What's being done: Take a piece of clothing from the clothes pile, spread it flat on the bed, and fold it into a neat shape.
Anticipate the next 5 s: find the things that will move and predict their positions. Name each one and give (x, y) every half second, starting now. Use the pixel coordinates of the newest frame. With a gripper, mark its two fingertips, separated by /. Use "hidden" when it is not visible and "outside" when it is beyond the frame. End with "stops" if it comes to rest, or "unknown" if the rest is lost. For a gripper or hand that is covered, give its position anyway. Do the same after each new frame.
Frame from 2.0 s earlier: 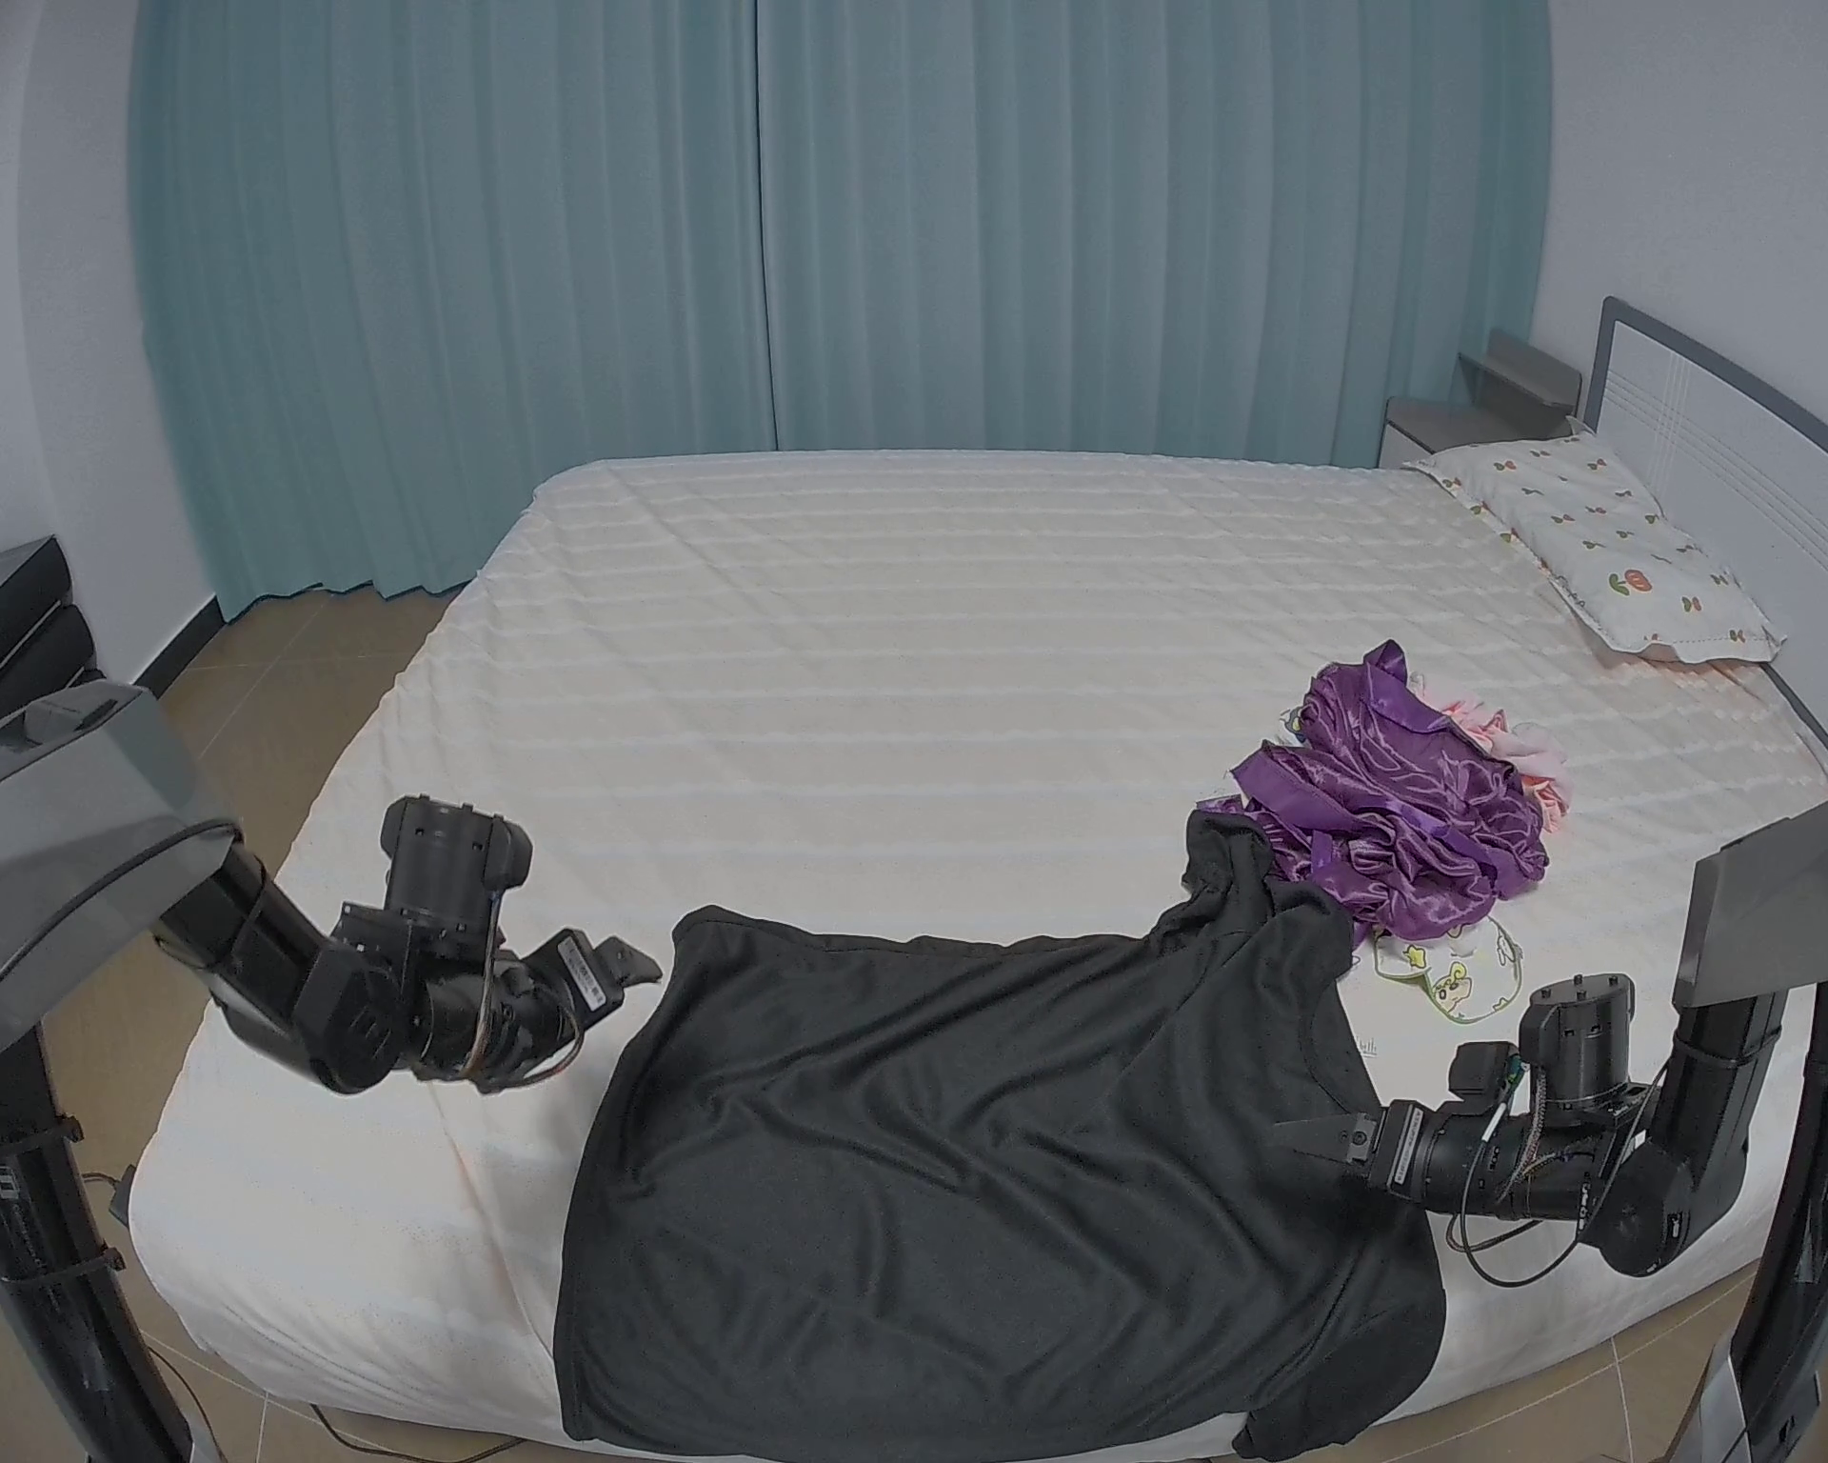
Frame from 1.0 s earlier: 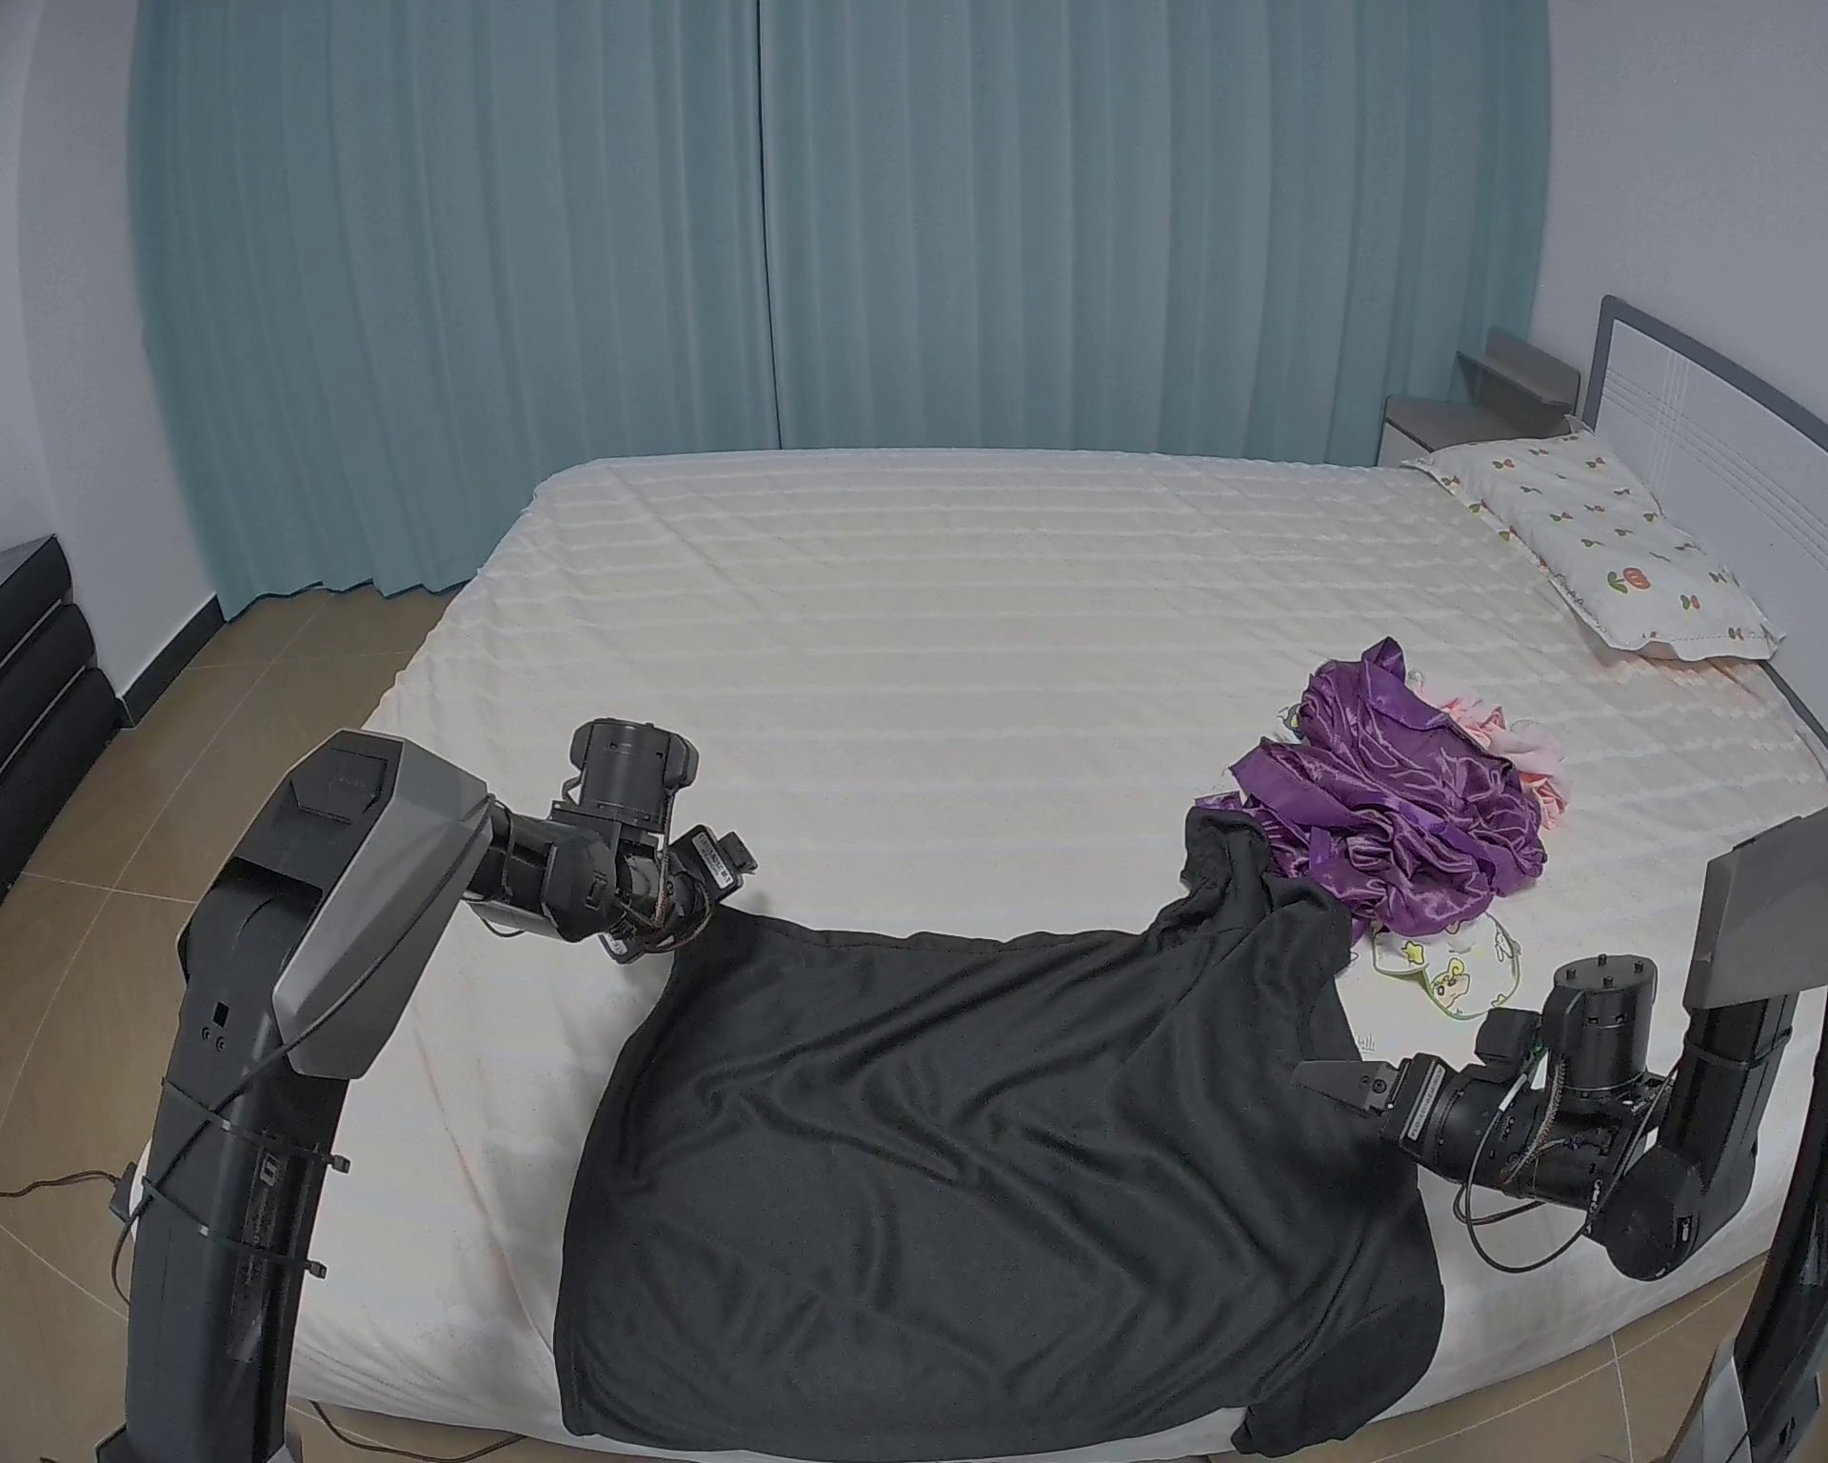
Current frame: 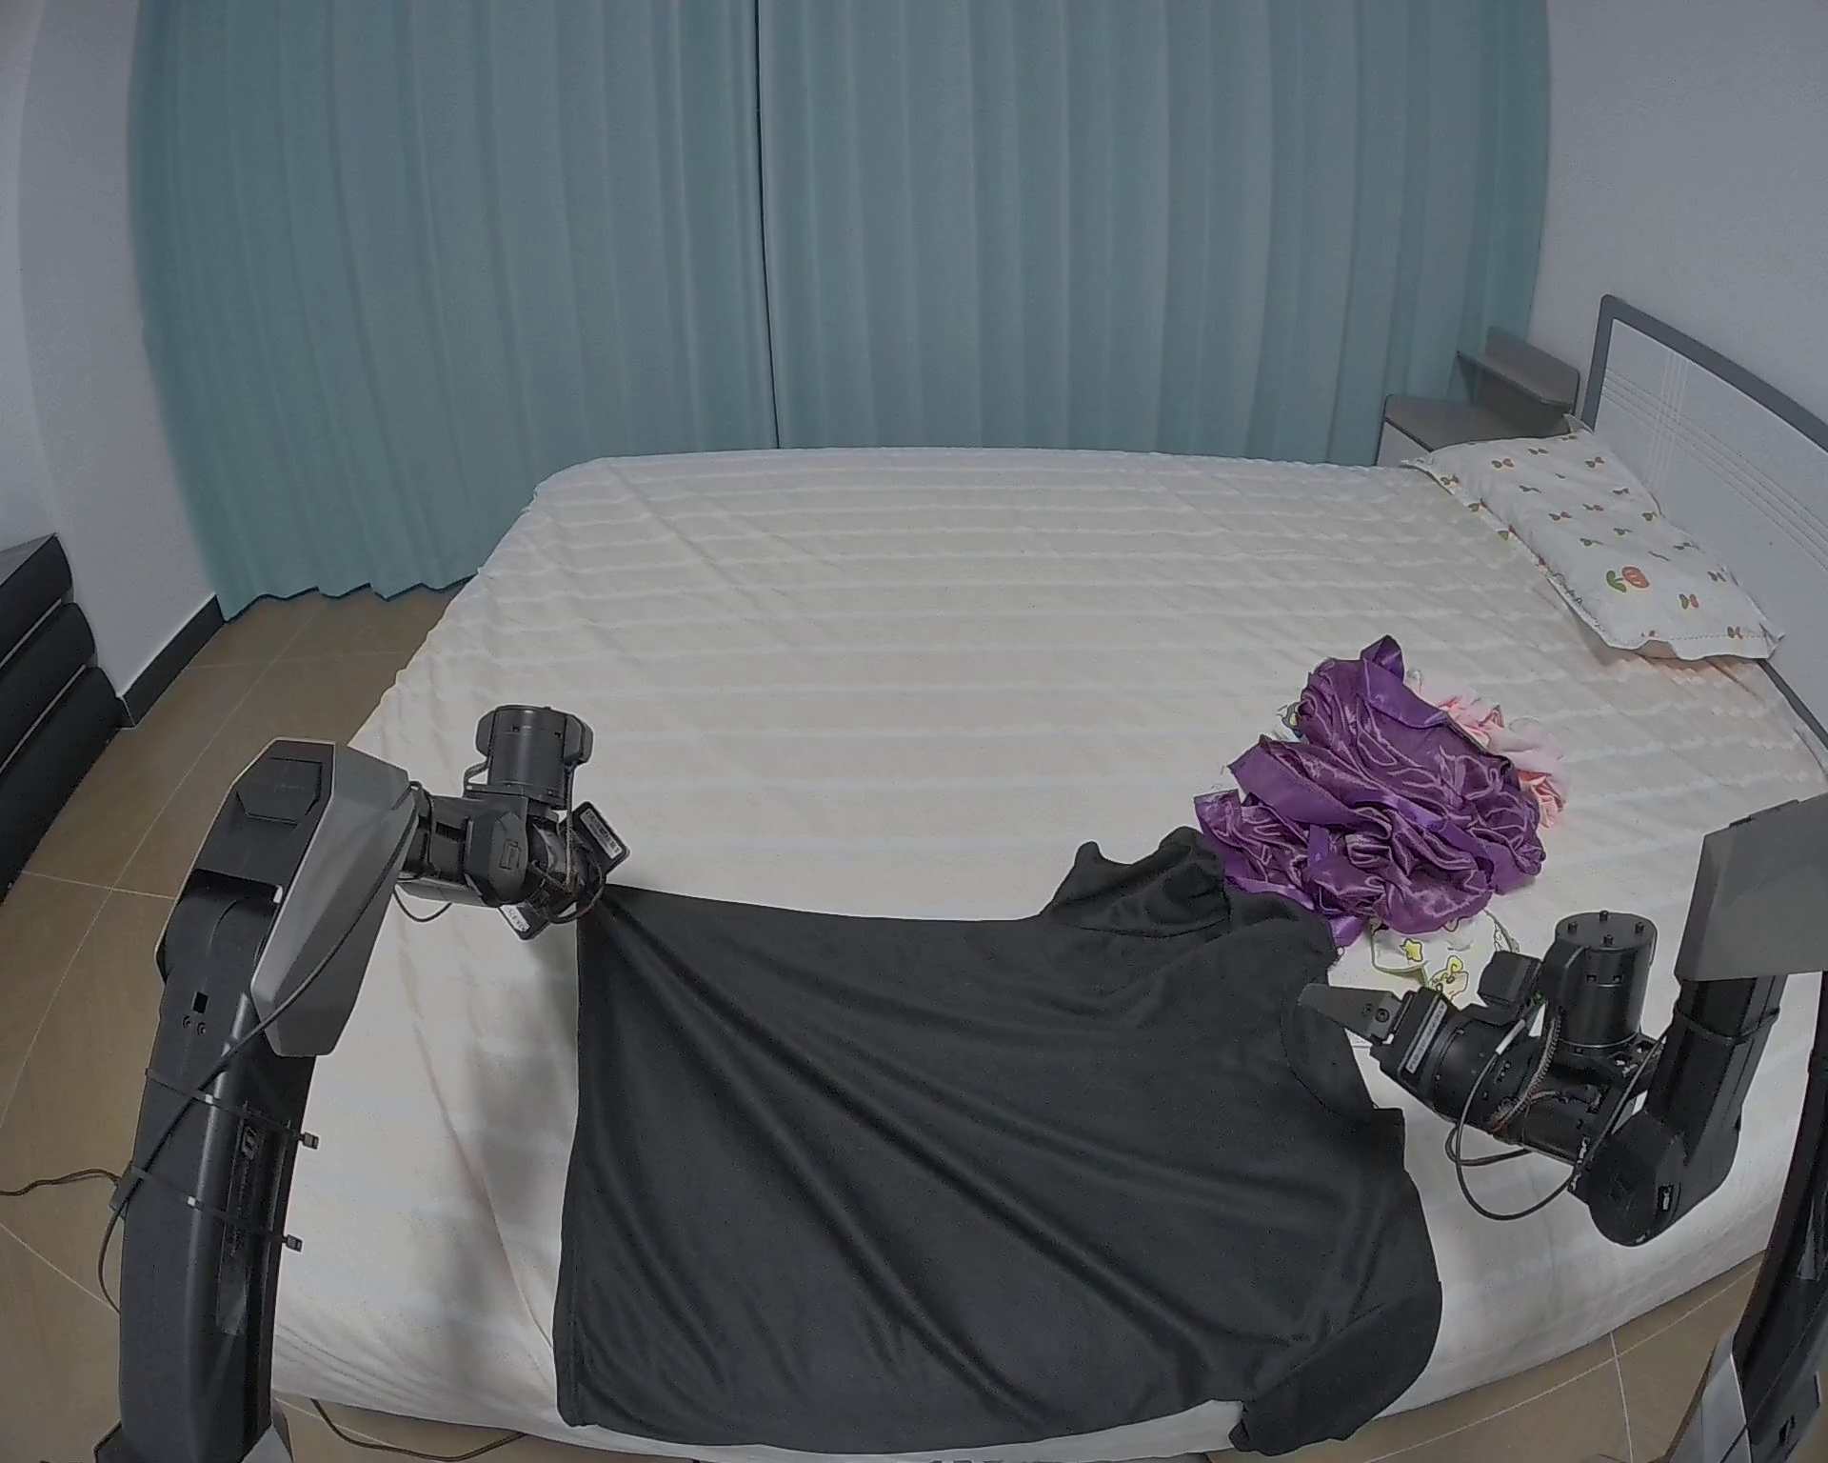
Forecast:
robot's left gripper: (579, 878)/(585, 873) (533, 915)/(612, 842) (520, 991)/(602, 910) (529, 1088)/(597, 988) (531, 1126)/(595, 1023) (532, 1129)/(596, 1025) (531, 1129)/(596, 1025) (532, 1129)/(596, 1024) (532, 1129)/(596, 1025) (532, 1132)/(595, 1026) (538, 1145)/(602, 1040)
robot's right gripper: (1312, 979)/(1379, 1035) (1297, 909)/(1367, 969) (1260, 845)/(1337, 911) (1162, 780)/(1255, 831) (1124, 815)/(1220, 850) (1149, 792)/(1241, 833) (1170, 835)/(1216, 857) (1192, 779)/(1196, 782) (1199, 720)/(1203, 723) (1162, 710)/(1239, 761) (1189, 796)/(1273, 849)

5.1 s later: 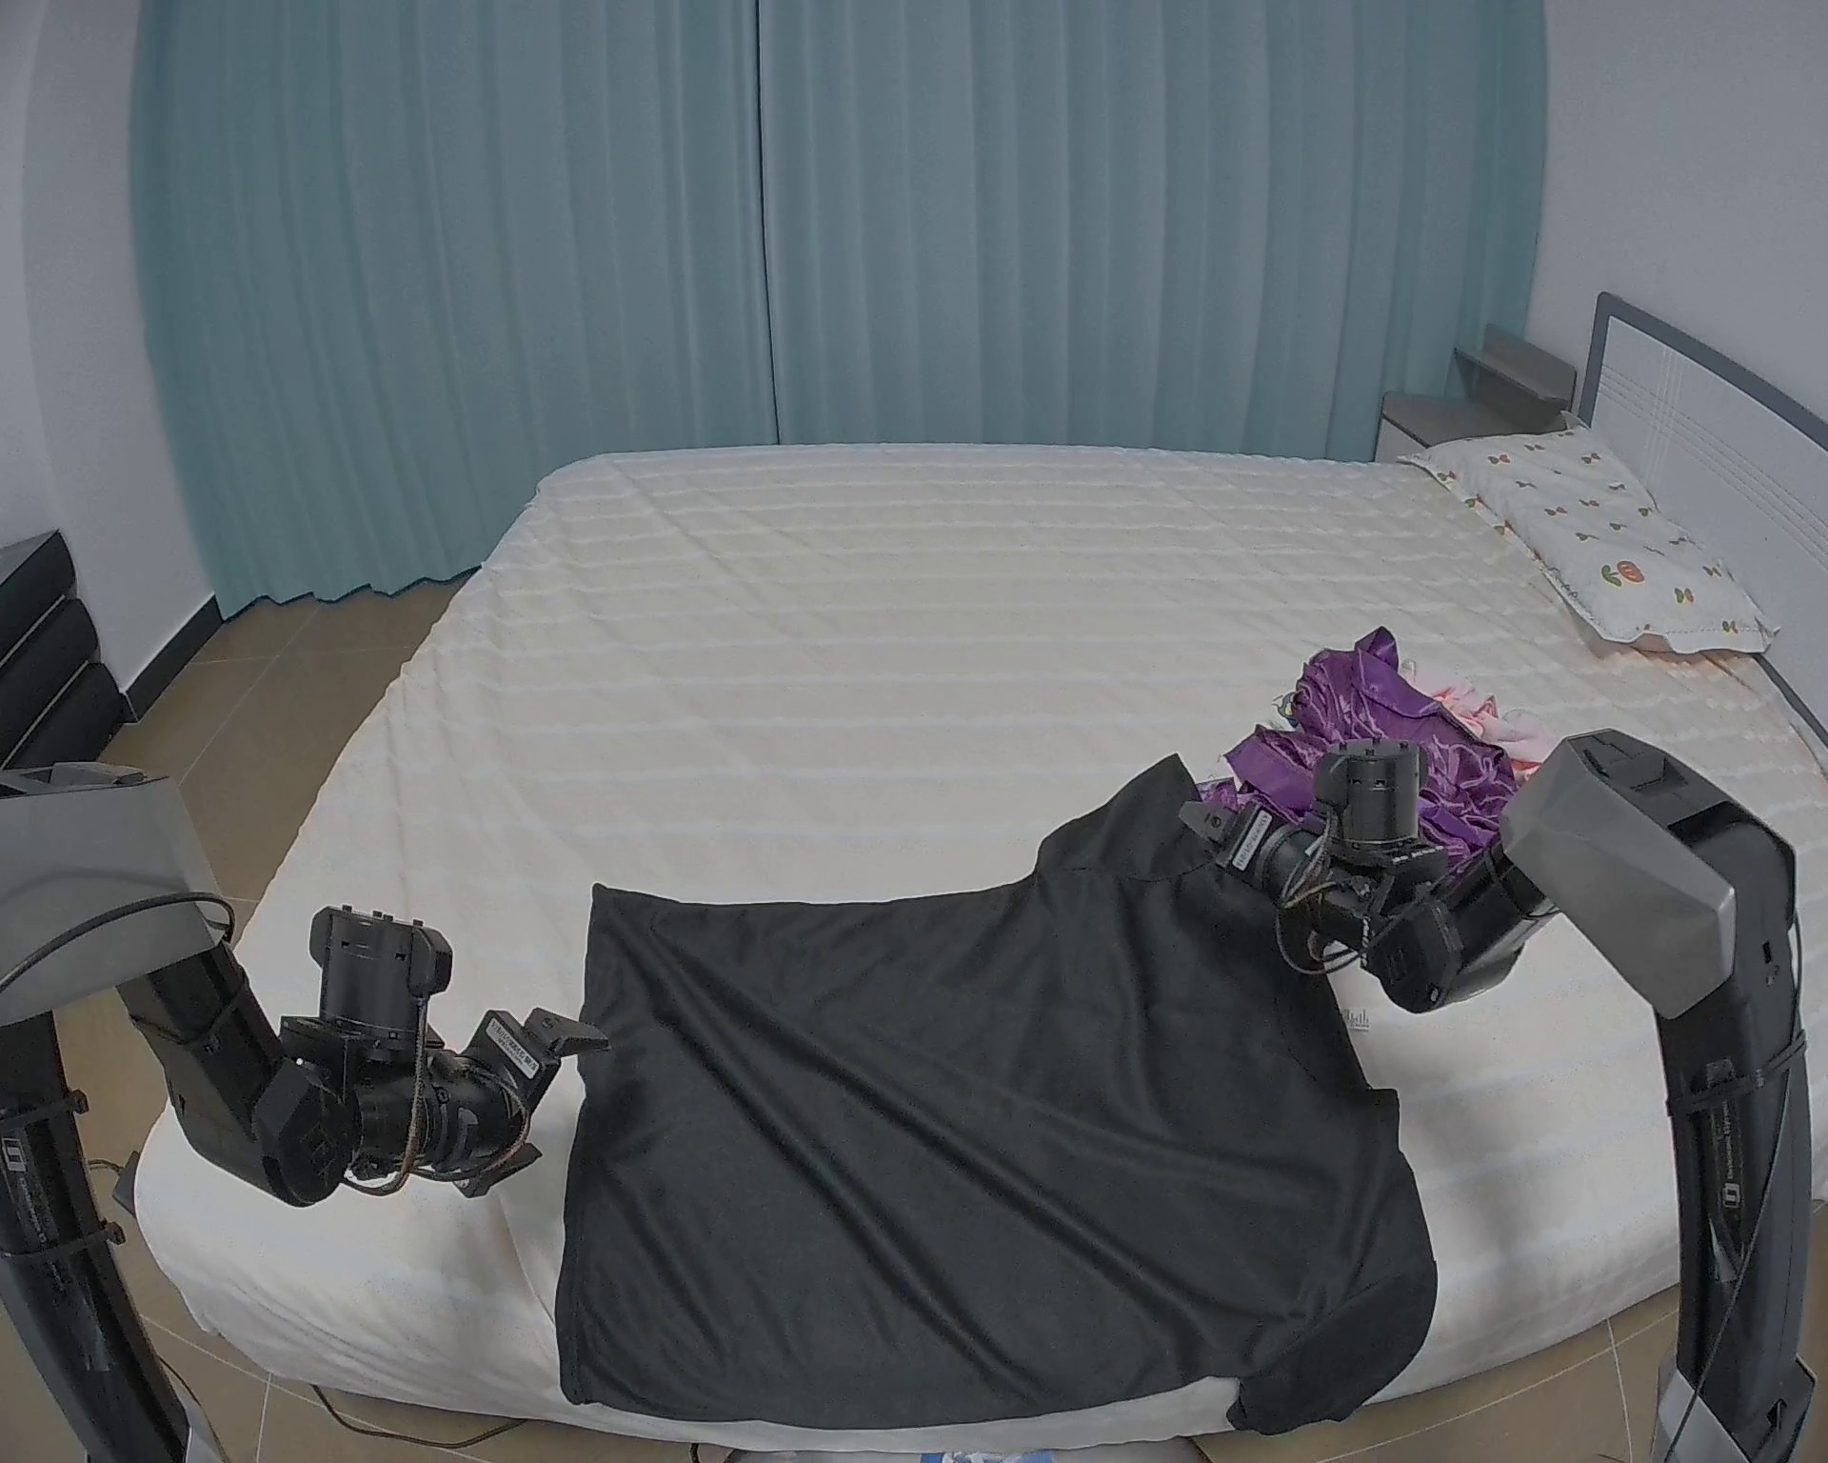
black T-shirt: (991, 1129) (991, 1049) (992, 1038) (965, 1036) (921, 1043) stops
robot's left gripper: (540, 1149)/(606, 1044) (552, 1168)/(621, 1064) (564, 1166)/(637, 1064) (573, 1174)/(648, 1074) (574, 1174)/(649, 1074) (575, 1173)/(649, 1073) (574, 1177)/(649, 1077) (537, 1190)/(633, 1116) (487, 1245)/(599, 1237) (478, 1261)/(588, 1279) (500, 1260)/(610, 1284)
robot's right gripper: (1200, 817)/(1285, 870) (1333, 898)/(1404, 956) (1366, 929)/(1435, 979) (1324, 1001)/(1396, 1036) (1288, 1078)/(1361, 1094) (1302, 1130)/(1318, 1130) (1344, 1151)/(1348, 1150) (1327, 1153)/(1390, 1148) (1303, 1127)/(1372, 1136) (1297, 1162)/(1366, 1174) (1294, 1165)/(1363, 1177)

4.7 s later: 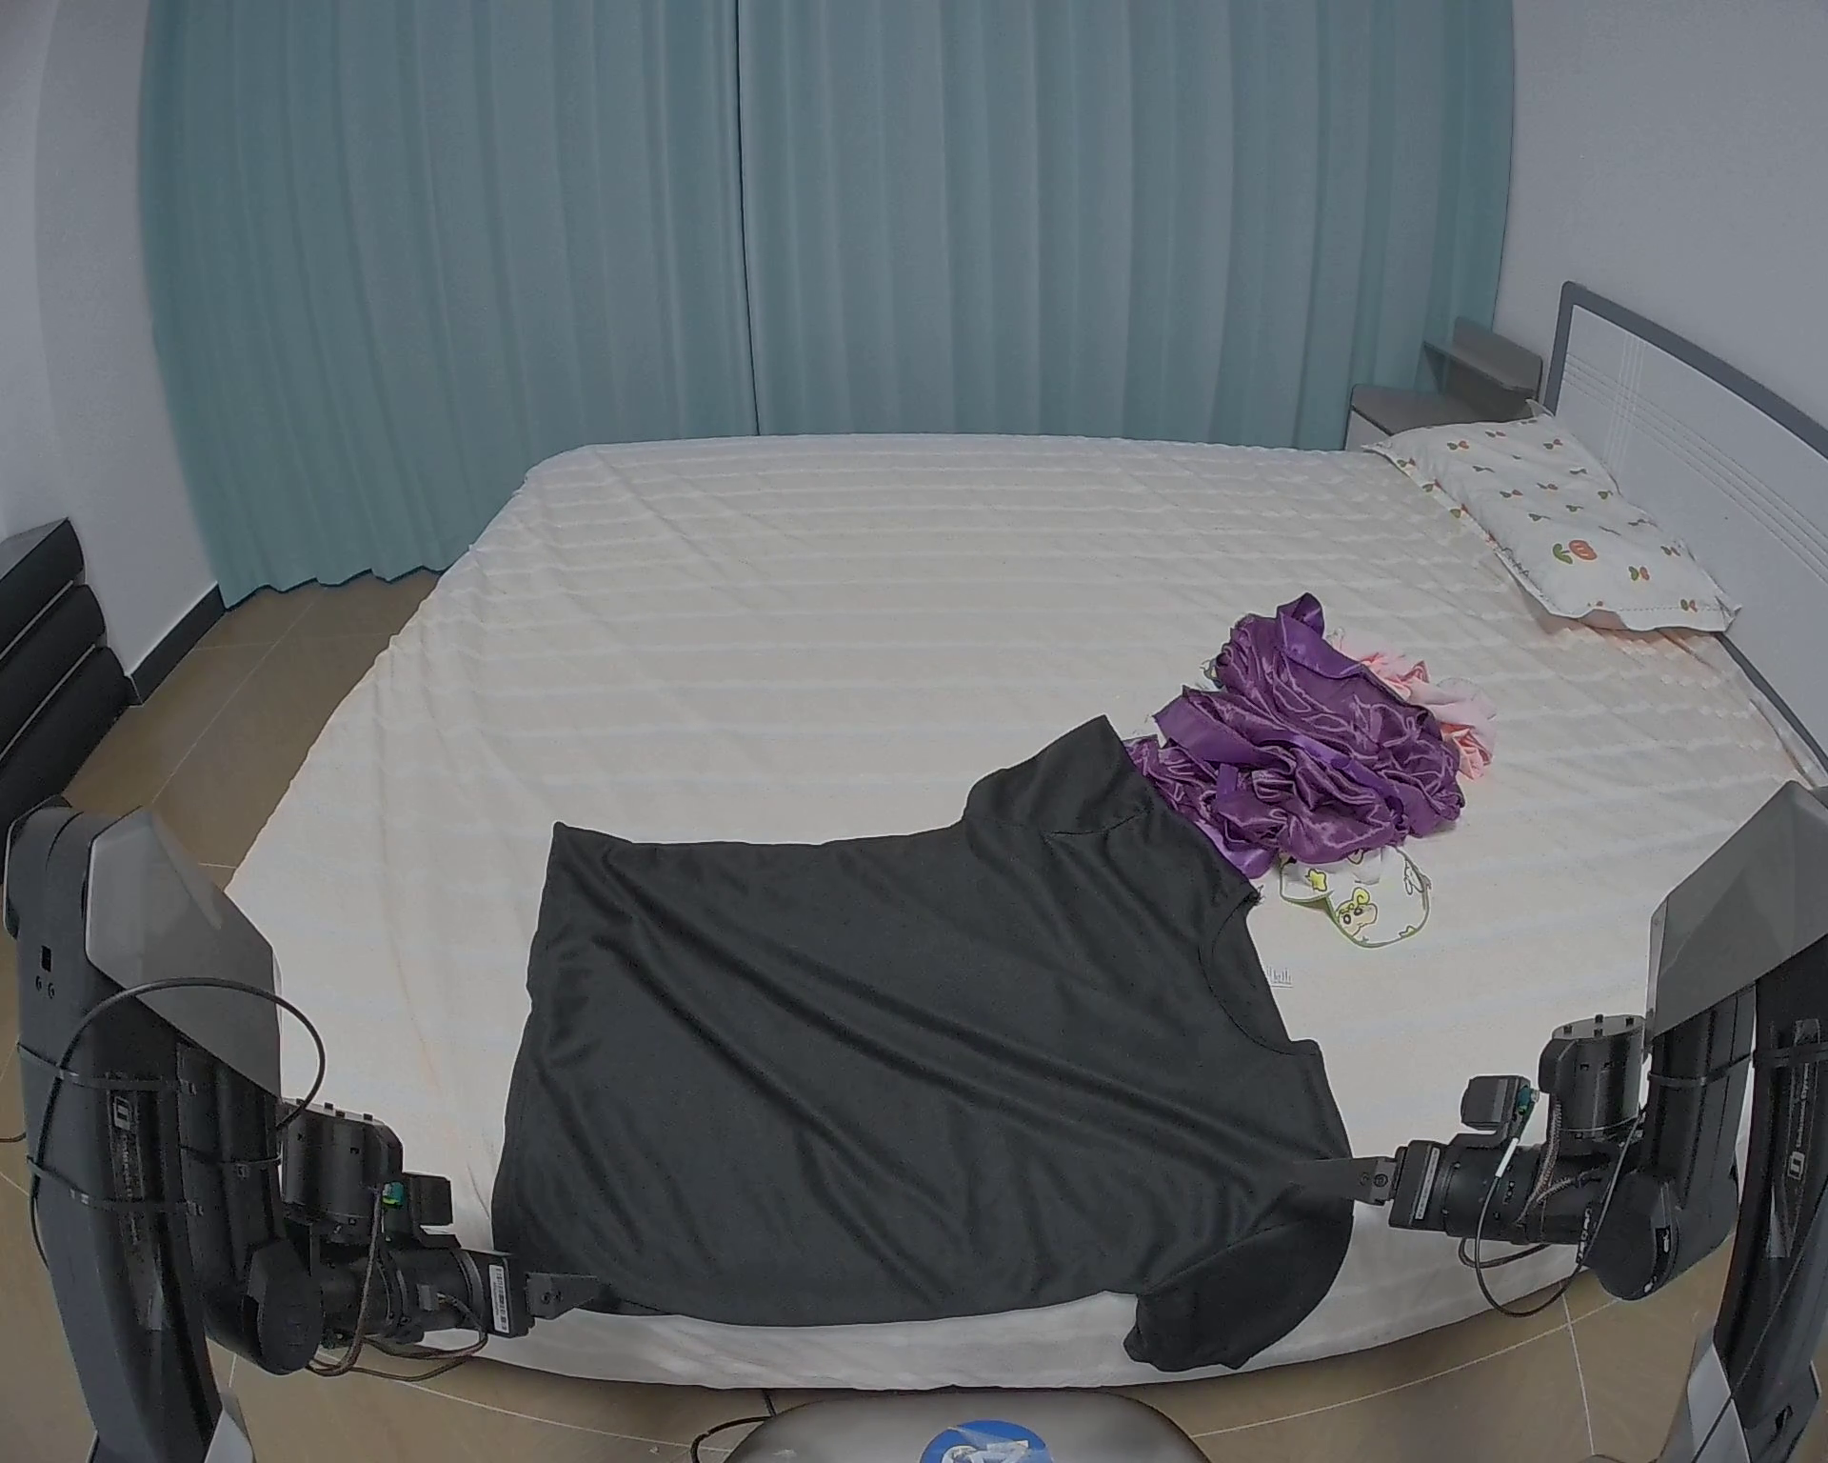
black T-shirt: (928, 1052) (928, 1052) (932, 1048) (935, 1044) (939, 1032) stops
robot's left gripper: (485, 1266)/(596, 1285) (514, 1270)/(600, 1289) (539, 1264)/(545, 1264) (525, 1202)/(531, 1201) (520, 1171)/(526, 1170) (517, 1135)/(523, 1133) stops
robot's right gripper: (1296, 1164)/(1365, 1176) (1292, 1166)/(1362, 1177) (1291, 1163)/(1362, 1174) (1275, 1130)/(1347, 1145) (1295, 1084)/(1299, 1085) (1264, 996)/(1273, 998) (1293, 1009)/(1363, 1033) (1284, 1131)/(1359, 1132) (1254, 1191)/(1334, 1174) (1281, 1200)/(1297, 1196) (1313, 1218)/(1316, 1216)

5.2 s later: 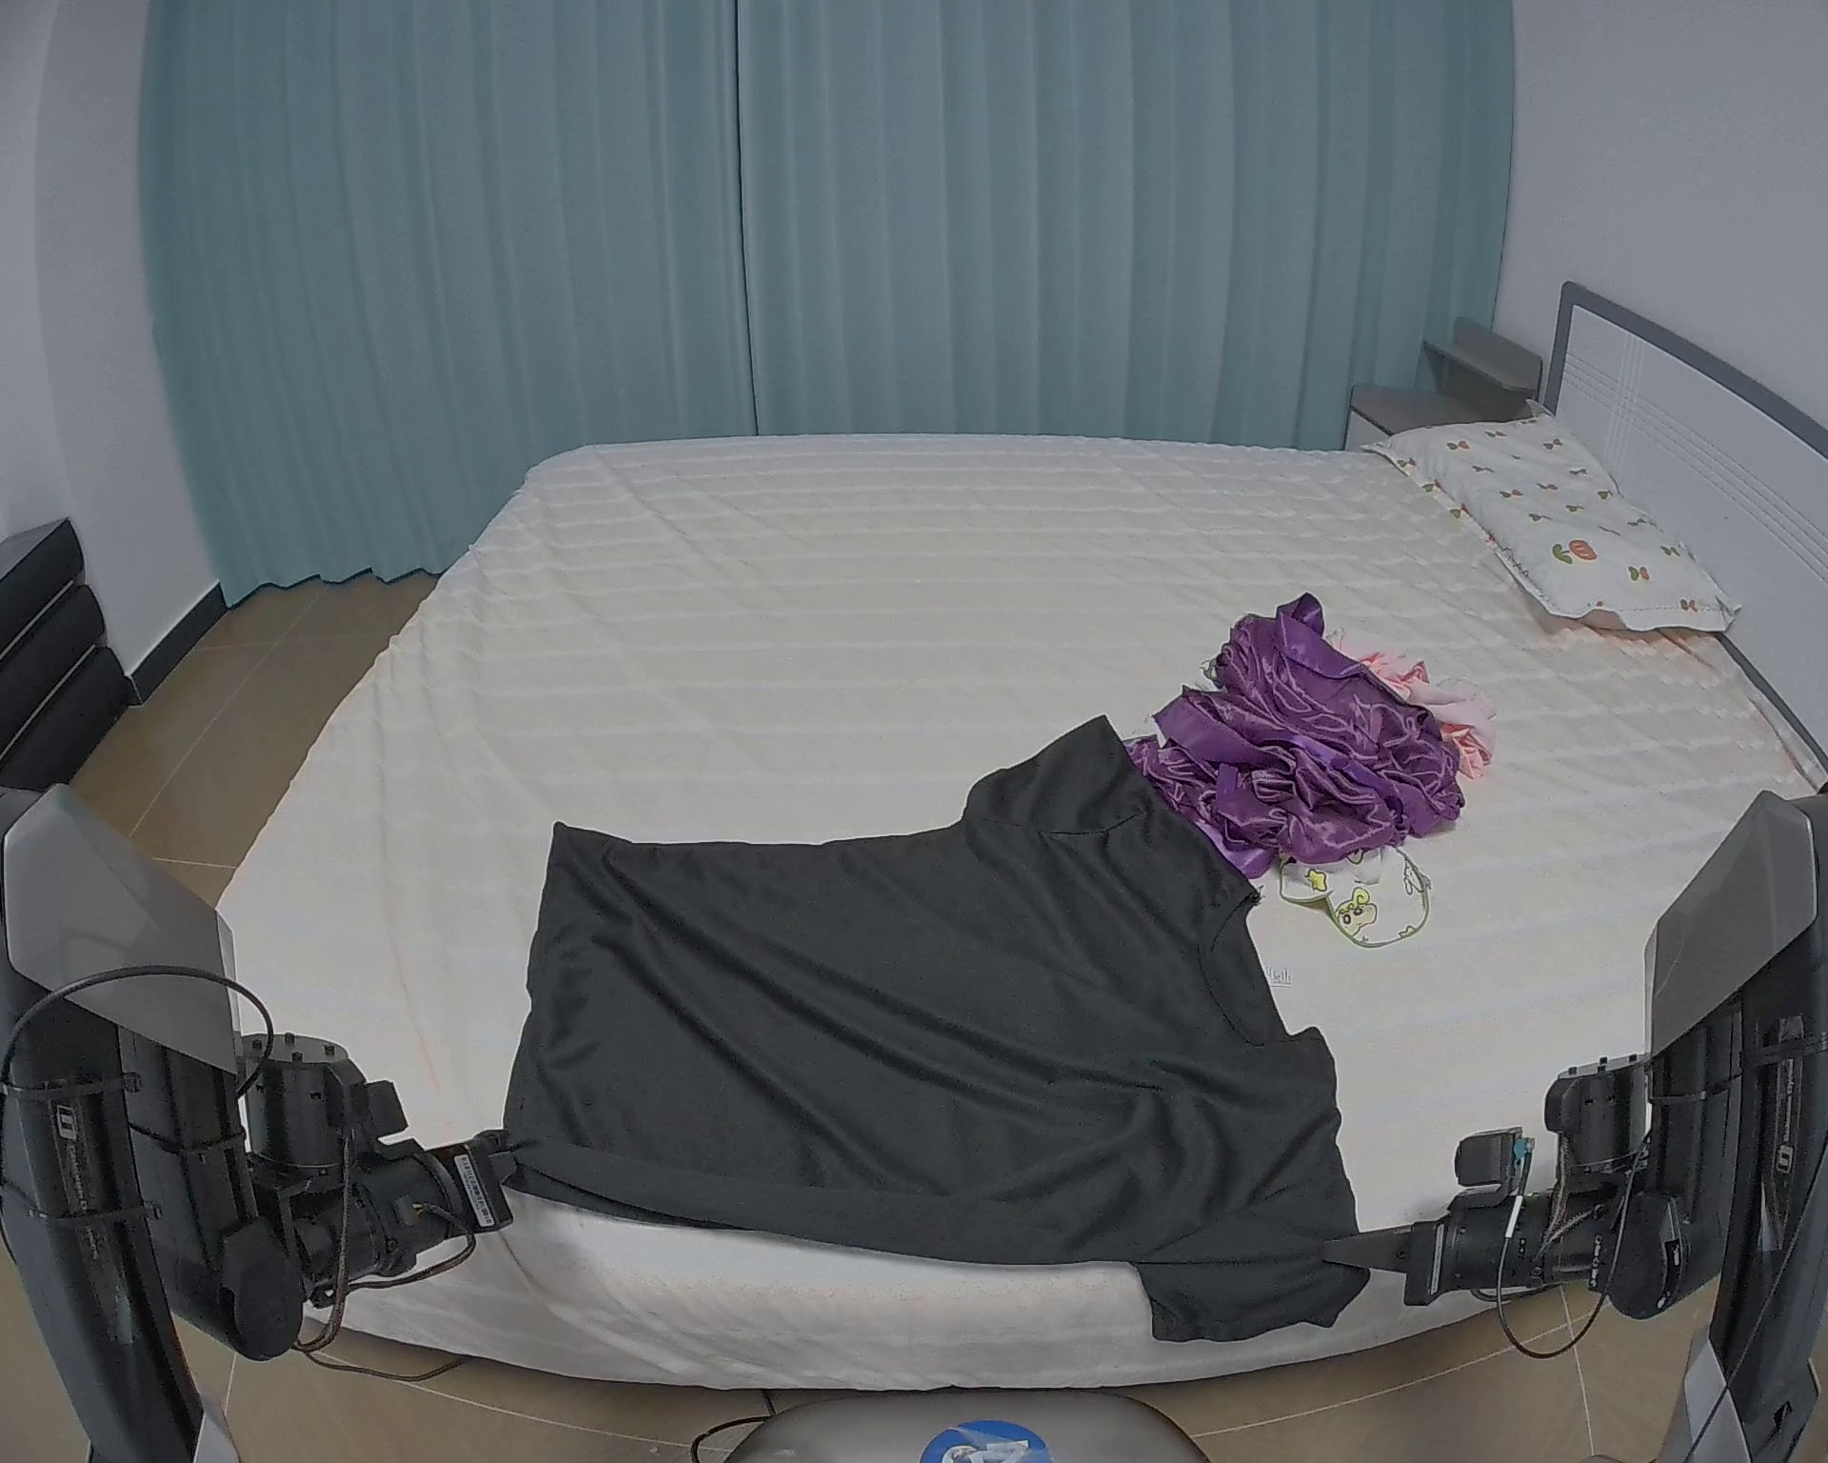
black T-shirt: (951, 1029) (947, 1036) (942, 1044) (936, 1053) (928, 1065) (919, 1076) (914, 1089) (914, 1103) (914, 1112) (917, 1080) (917, 1063)
robot's left gripper: (500, 1163)/(505, 1162) (484, 1182)/(491, 1181) (481, 1217)/(488, 1217) (458, 1245)/(465, 1245) (435, 1261)/(442, 1263) (419, 1296)/(426, 1298) (405, 1310)/(412, 1312) (402, 1338)/(408, 1341) (396, 1347)/(404, 1350) (403, 1259)/(410, 1261) (421, 1186)/(429, 1187)
robot's right gripper: (1334, 1243)/(1337, 1241) (1346, 1262)/(1349, 1260) (1349, 1281)/(1352, 1279) (1354, 1288)/(1358, 1286) (1352, 1298)/(1356, 1296) (1349, 1311)/(1352, 1308) (1350, 1326)/(1353, 1324) (1365, 1340)/(1368, 1337) (1374, 1337)/(1378, 1335) (1374, 1254)/(1378, 1251) (1352, 1190)/(1355, 1188)

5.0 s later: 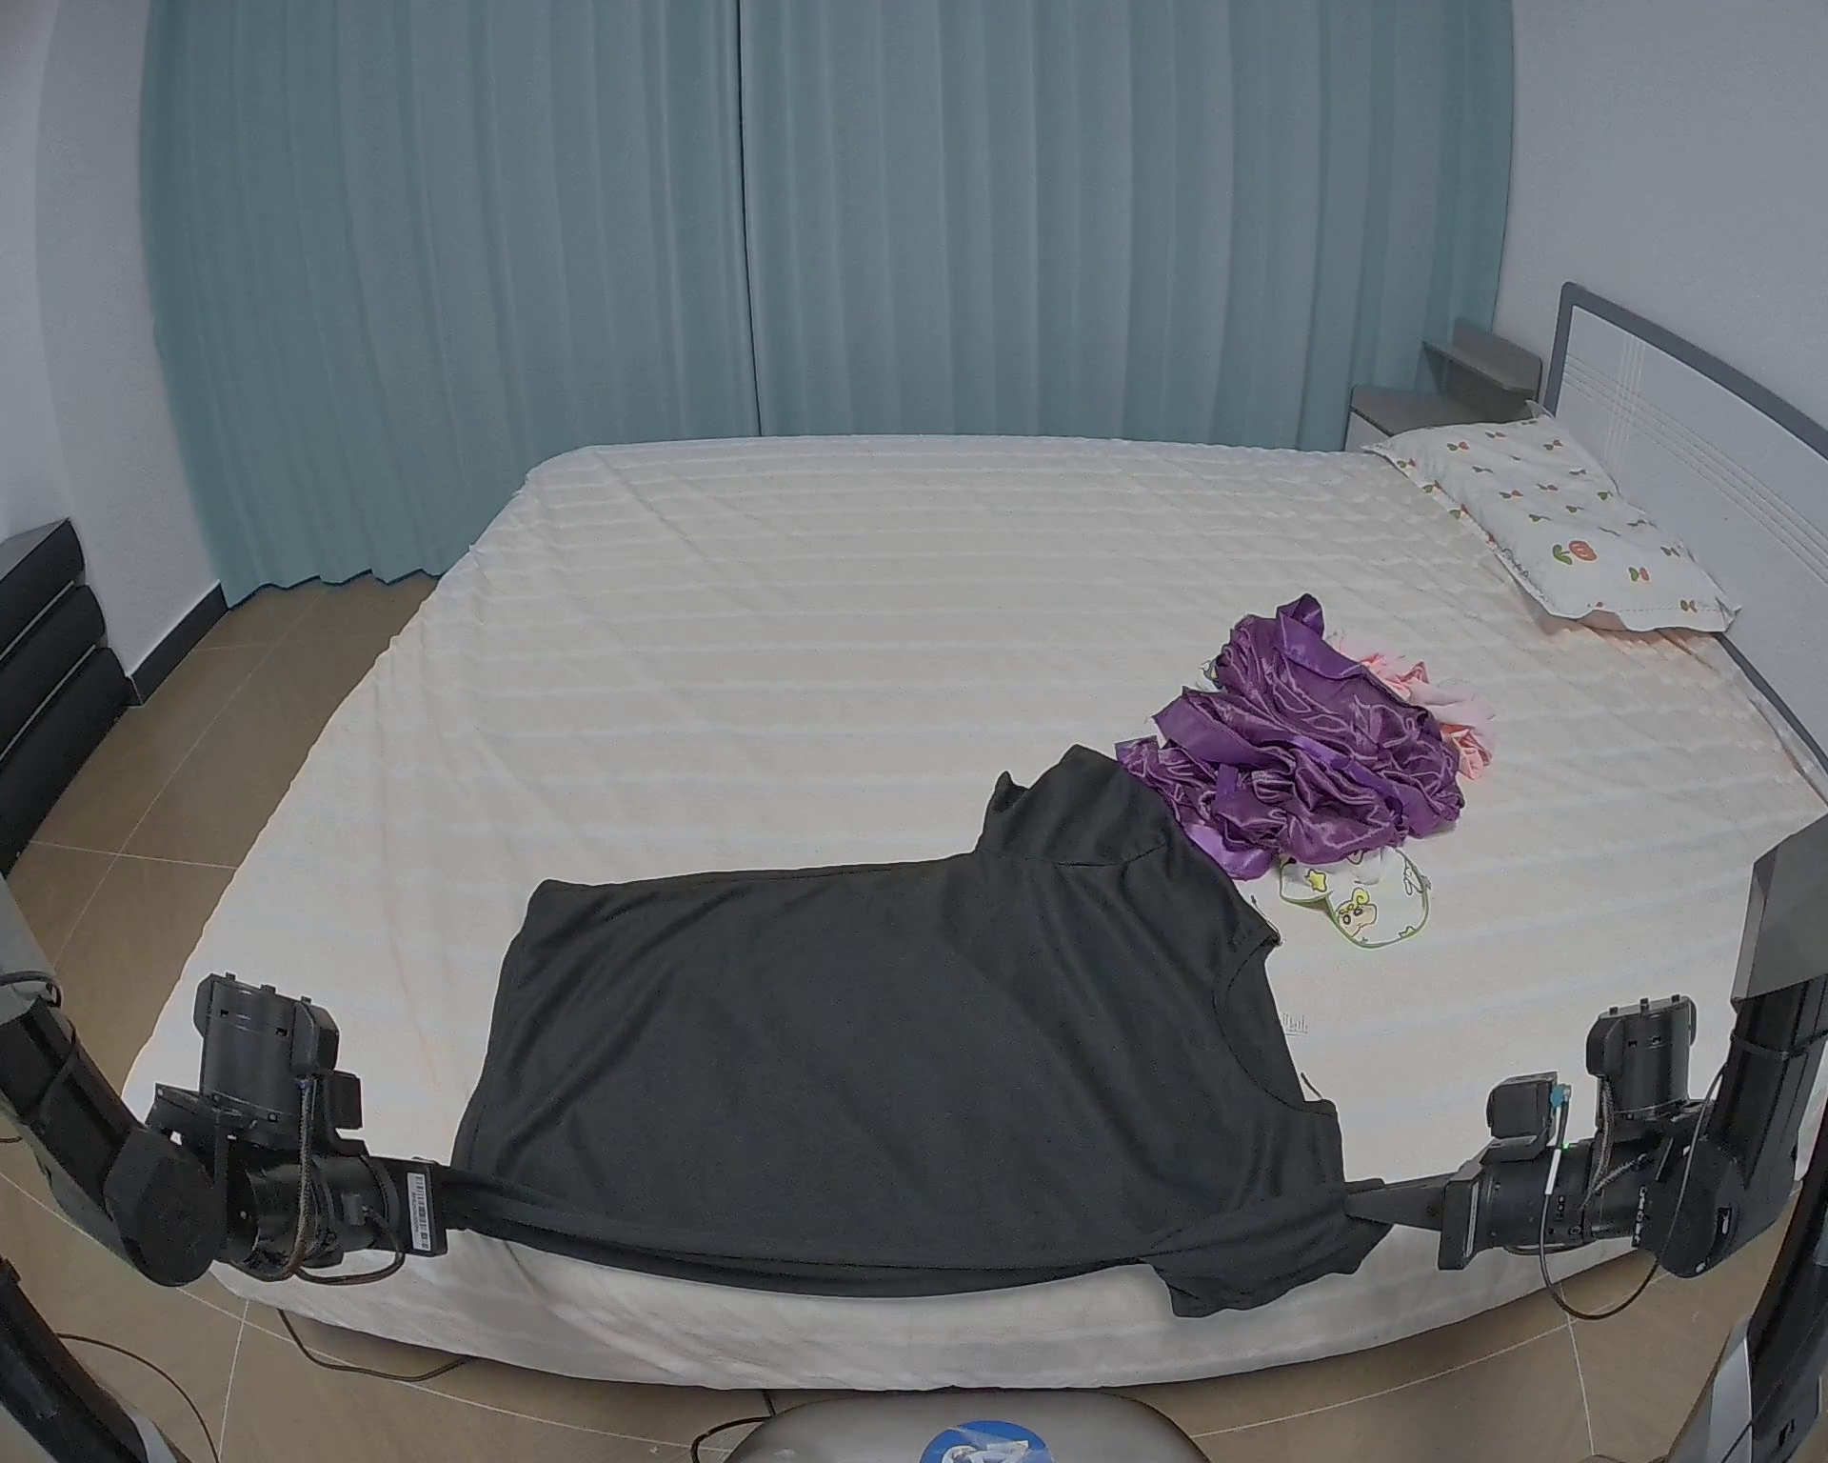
robot's left gripper: (421, 1186)/(429, 1187) (453, 1146)/(460, 1146) (441, 1158)/(448, 1158) (422, 1196)/(429, 1197) (441, 1141)/(448, 1140) (474, 1109)/(481, 1107) (480, 1095)/(487, 1094) (489, 1088)/(495, 1085) (497, 1092)/(503, 1090) (489, 1107)/(532, 1088) (441, 1108)/(541, 1052)
robot's right gripper: (1352, 1190)/(1355, 1188) (1336, 1137)/(1339, 1135) (1339, 1138)/(1342, 1137) (1354, 1153)/(1357, 1151) (1335, 1126)/(1338, 1124) (1309, 1084)/(1312, 1083) (1302, 1065)/(1305, 1064) (1298, 1062)/(1302, 1062) (1284, 1063)/(1287, 1063) (1258, 1077)/(1281, 1079) (1272, 1035)/(1328, 1056)

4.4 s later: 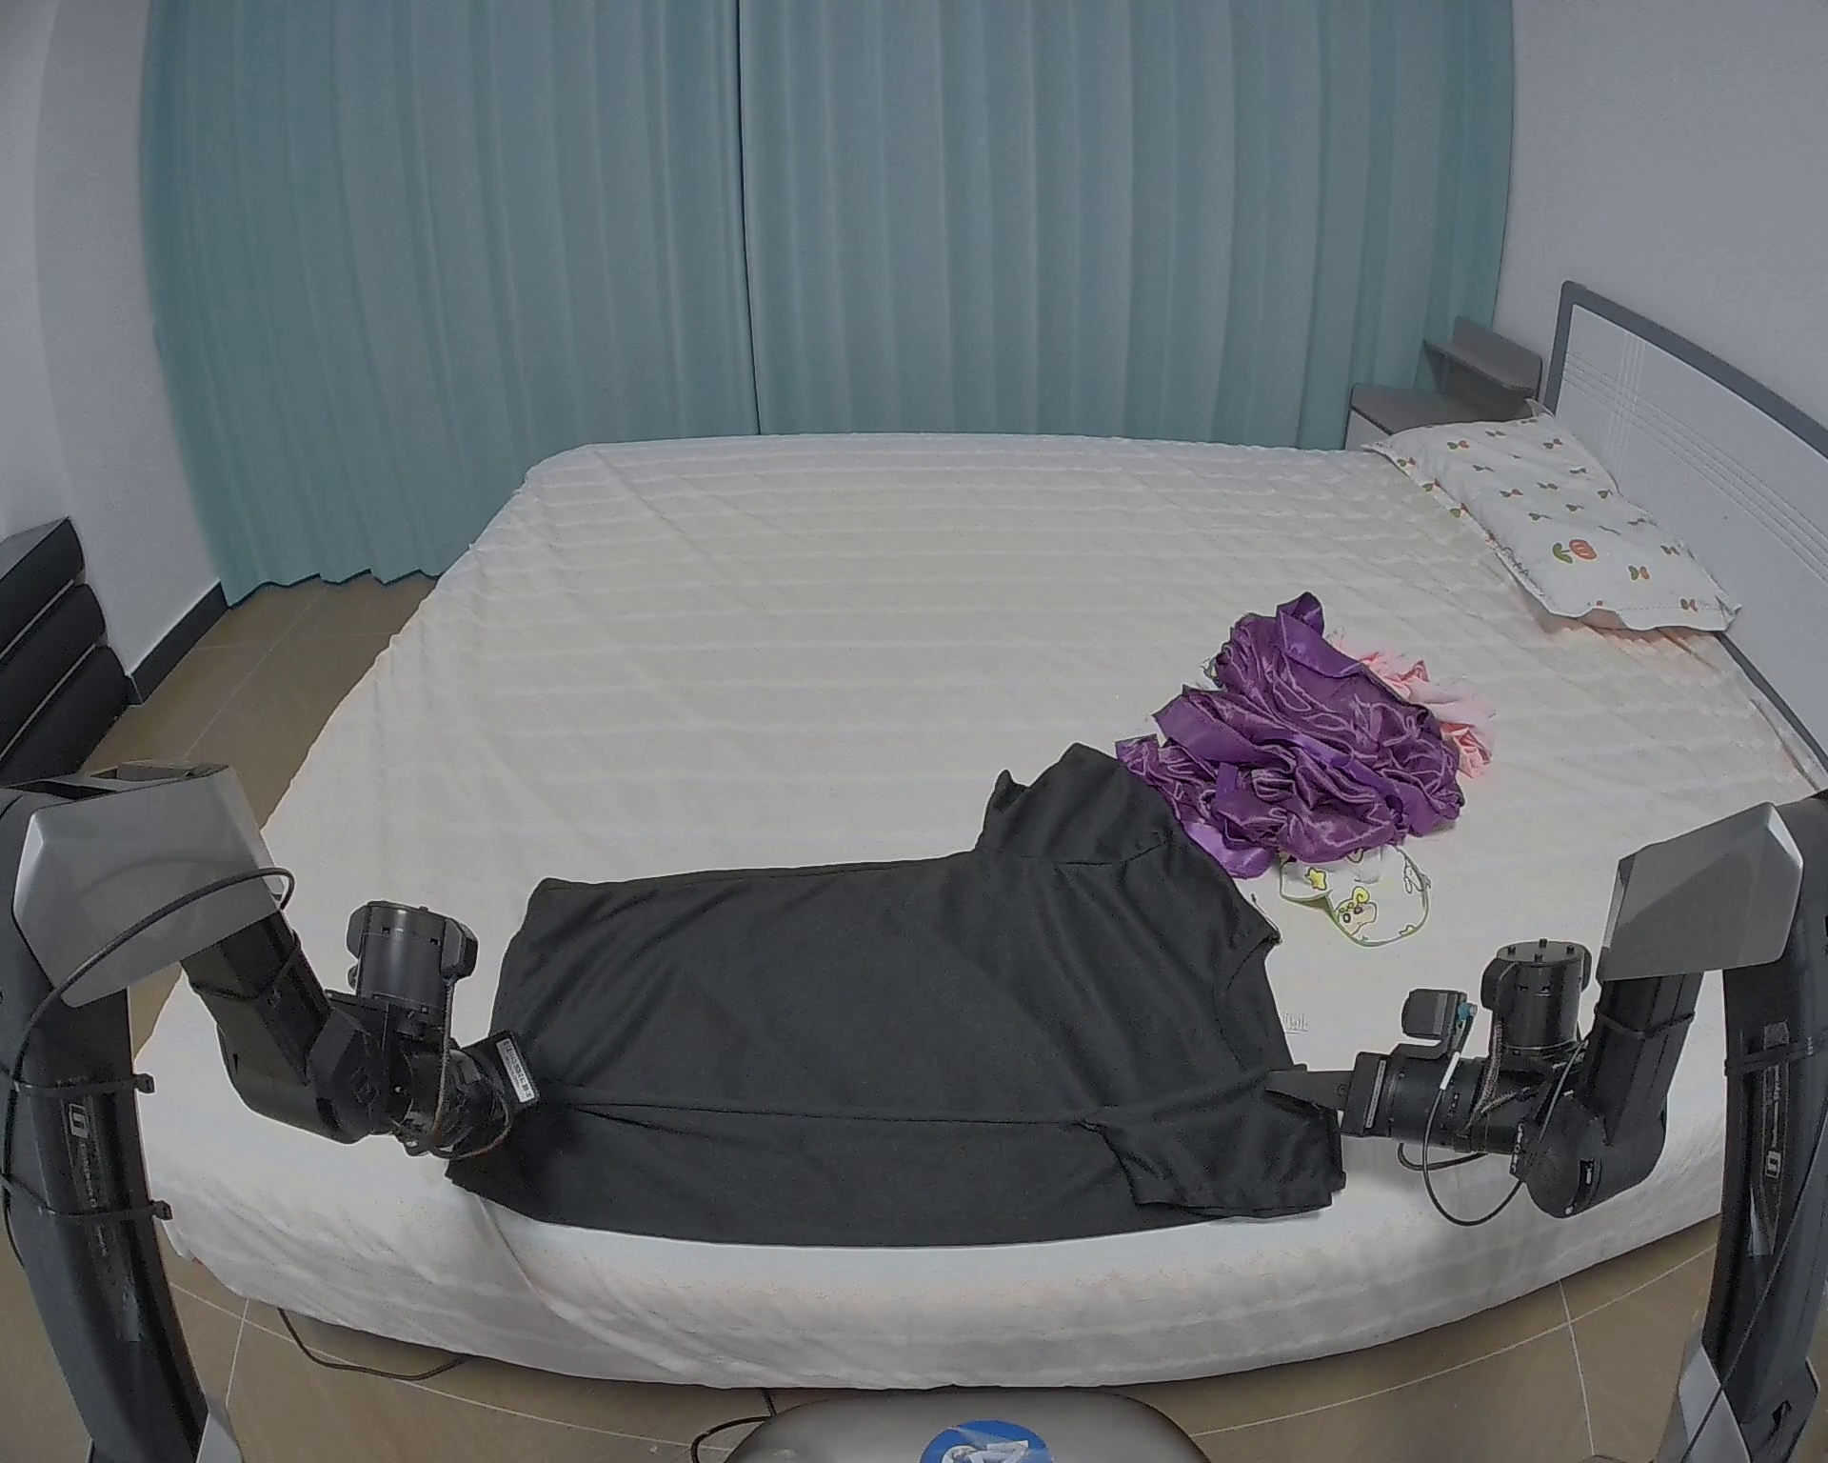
black T-shirt: (905, 1037) (905, 1037) (905, 1037) (905, 1037) (905, 1038) (903, 1040) (903, 1040) (903, 1045) (907, 1066) (913, 1092) (925, 1112)
robot's left gripper: (502, 1101)/(516, 1094) (452, 1115)/(552, 1061) (442, 1104)/(533, 1040) (442, 1162)/(538, 1137) (464, 1176)/(470, 1174) (454, 1200)/(467, 1197) (403, 1174)/(501, 1147) (401, 1145)/(497, 1114) (400, 1142)/(496, 1111) stops
robot's right gripper: (1268, 1073)/(1277, 1074) (1264, 1037)/(1320, 1052) (1297, 1041)/(1350, 1076) (1289, 1076)/(1344, 1110) (1286, 1091)/(1342, 1121) stops

